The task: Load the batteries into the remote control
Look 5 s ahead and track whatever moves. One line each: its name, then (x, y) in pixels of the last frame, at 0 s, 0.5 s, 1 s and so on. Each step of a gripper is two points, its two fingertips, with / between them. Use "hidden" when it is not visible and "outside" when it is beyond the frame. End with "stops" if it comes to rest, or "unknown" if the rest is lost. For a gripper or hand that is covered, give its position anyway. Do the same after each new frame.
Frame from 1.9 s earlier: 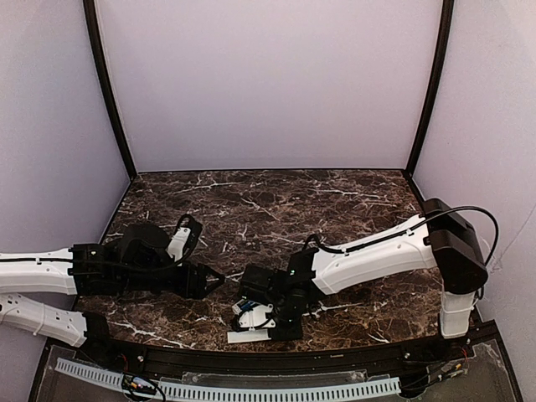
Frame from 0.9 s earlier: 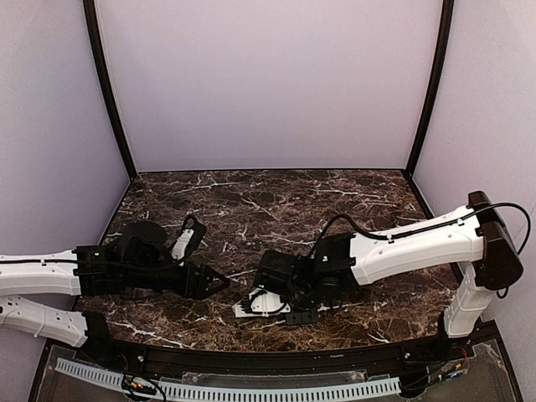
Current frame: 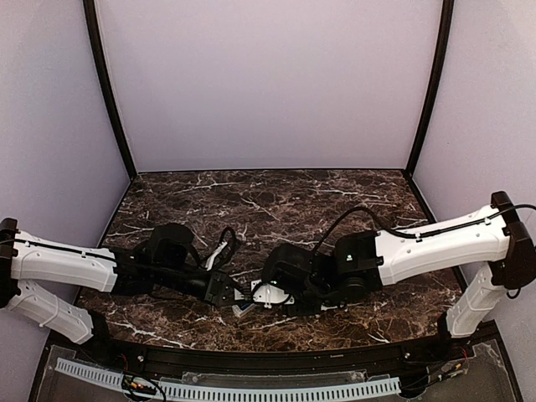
white battery cover: (270, 293) (261, 274) (247, 247) (246, 238) (248, 237) (251, 240) (260, 256) (262, 267) (258, 276) (253, 284) (258, 293)
robot's left gripper: (250, 299)/(251, 299) (237, 279)/(237, 279) (230, 262)/(230, 263) (228, 253)/(228, 254) (232, 254)/(232, 255) (222, 252)/(228, 260) (216, 254)/(235, 271) (226, 270)/(241, 289) (239, 283)/(248, 296) (238, 296)/(245, 303) (238, 316)/(245, 322)
robot's right gripper: (285, 301)/(284, 277) (299, 229)/(323, 200) (297, 220)/(303, 214) (290, 223)/(290, 221) (286, 224)/(285, 223) (287, 221)/(287, 220) (288, 239)/(288, 239) (284, 252)/(285, 252) (281, 257)/(281, 257) (283, 252)/(289, 255) (285, 262)/(293, 263)

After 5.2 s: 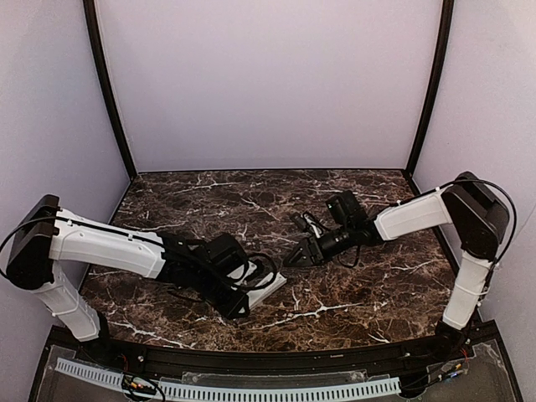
white battery cover: (258, 292) (259, 292) (271, 306) (286, 323) (286, 323) (286, 323) (286, 323) (284, 324) (272, 330) (272, 333) (272, 335)
robot's left gripper: (241, 309)/(248, 315) (244, 304)/(251, 310) (245, 296)/(252, 303) (242, 296)/(251, 306) (259, 310)/(270, 325) (257, 305)/(271, 323) (228, 269)/(244, 284) (217, 271)/(233, 287) (213, 269)/(231, 284) (207, 272)/(226, 286) (204, 277)/(223, 291)
robot's right gripper: (284, 265)/(292, 264) (284, 268)/(291, 268) (283, 269)/(290, 269) (285, 269)/(291, 269) (306, 275)/(312, 274) (305, 302)/(314, 296) (299, 318)/(301, 296) (297, 326)/(295, 304) (279, 343)/(275, 327) (271, 342)/(269, 335) (302, 343)/(297, 320)

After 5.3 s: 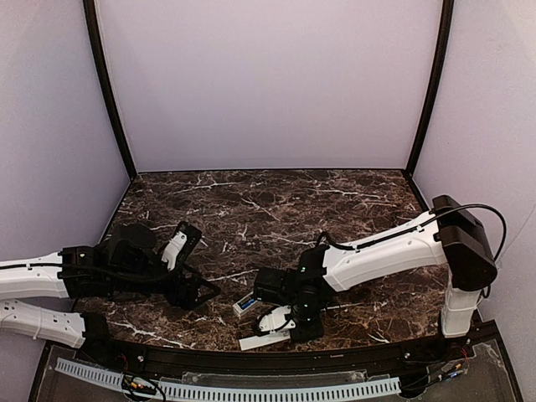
white battery cover: (272, 338) (272, 333) (275, 324) (270, 306) (266, 299) (261, 287) (249, 267) (246, 256) (248, 255) (252, 258) (257, 262)
robot's left gripper: (201, 276)/(219, 290) (201, 276)/(219, 290) (200, 278)/(219, 292) (216, 292)/(230, 302) (235, 299)/(241, 302) (238, 296)/(239, 296) (226, 275)/(226, 276) (222, 267)/(222, 268) (226, 266)/(226, 267) (225, 261)/(230, 271) (222, 238)/(240, 259)
robot's right gripper: (302, 342)/(298, 323) (300, 334)/(298, 324) (304, 324)/(302, 314) (299, 305)/(297, 294) (293, 297)/(291, 285) (294, 299)/(292, 255) (290, 229)/(308, 204) (286, 235)/(286, 228) (279, 240)/(279, 236) (282, 233)/(282, 232) (283, 243)/(283, 243)

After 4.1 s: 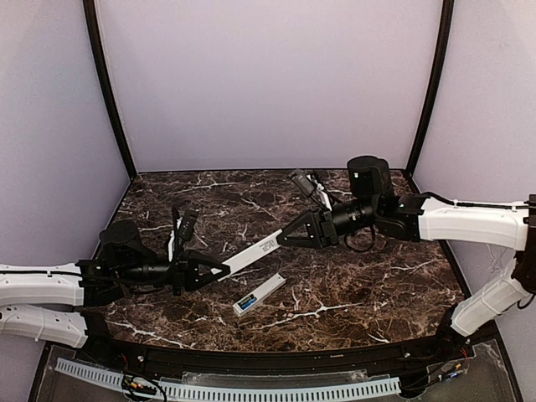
white battery cover: (249, 255) (253, 259) (258, 263) (260, 266) (258, 276) (255, 290) (254, 291) (257, 291) (267, 304) (275, 314) (275, 314)
robot's left gripper: (228, 268)/(228, 269) (215, 245)/(228, 261) (229, 249)/(246, 272) (242, 268)/(253, 285) (249, 277)/(255, 286) (249, 299)/(256, 305) (248, 301)/(255, 308) (246, 295)/(254, 302) (245, 296)/(254, 304) (243, 290)/(258, 303) (224, 251)/(245, 264)
robot's right gripper: (278, 240)/(278, 238) (285, 228)/(285, 228) (282, 247)/(282, 247) (278, 250)/(278, 250) (277, 249)/(280, 254) (288, 244)/(293, 248) (288, 255)/(293, 257) (288, 257)/(293, 259) (288, 259)/(293, 261) (289, 278)/(292, 278) (277, 301)/(281, 299)

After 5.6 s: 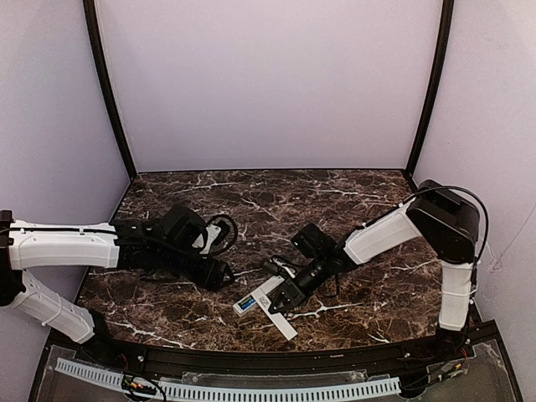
white battery cover: (275, 314) (290, 297) (306, 280) (314, 270) (314, 268) (305, 275) (300, 279) (301, 279) (301, 271) (301, 268) (300, 265)
white remote control with batteries: (259, 295) (260, 296) (262, 297) (274, 296) (290, 294) stops
robot's left gripper: (214, 270)/(233, 279) (210, 280)/(227, 288) (222, 291)/(234, 299) (266, 303)/(276, 313) (270, 295)/(283, 308) (265, 249)/(273, 254) (272, 263)/(274, 265) (274, 262)/(274, 263) (275, 258)/(276, 258) stops
robot's right gripper: (270, 312)/(272, 311) (274, 292)/(275, 292) (305, 274)/(305, 274) (310, 278)/(311, 279) (314, 257)/(315, 257) (297, 273)/(297, 273) (295, 278)/(295, 277) (297, 282)/(292, 272) (307, 233)/(318, 204) (293, 281)/(300, 255) (297, 277)/(302, 257)

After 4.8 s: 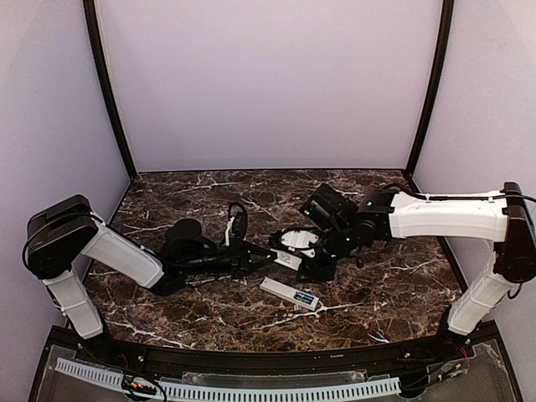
white battery cover: (301, 265) (300, 265) (299, 265) (300, 293) (294, 316) (294, 316) (294, 316) (294, 316) (293, 318) (292, 316) (292, 311)
robot's left gripper: (275, 257)/(276, 256) (275, 256)/(275, 255) (255, 257)/(266, 248) (225, 251)/(249, 249) (225, 258)/(248, 256) (225, 265)/(242, 270) (217, 261)/(237, 266) (199, 247)/(223, 250) (195, 251)/(219, 254) stops
robot's right gripper: (297, 281)/(302, 262) (298, 273)/(301, 262) (297, 277)/(300, 268) (297, 295)/(301, 286) (292, 300)/(300, 286) (306, 306)/(313, 290) (290, 320)/(298, 306) (286, 323)/(293, 311) (286, 324)/(293, 312) (287, 322)/(292, 313) (286, 314)/(291, 305)

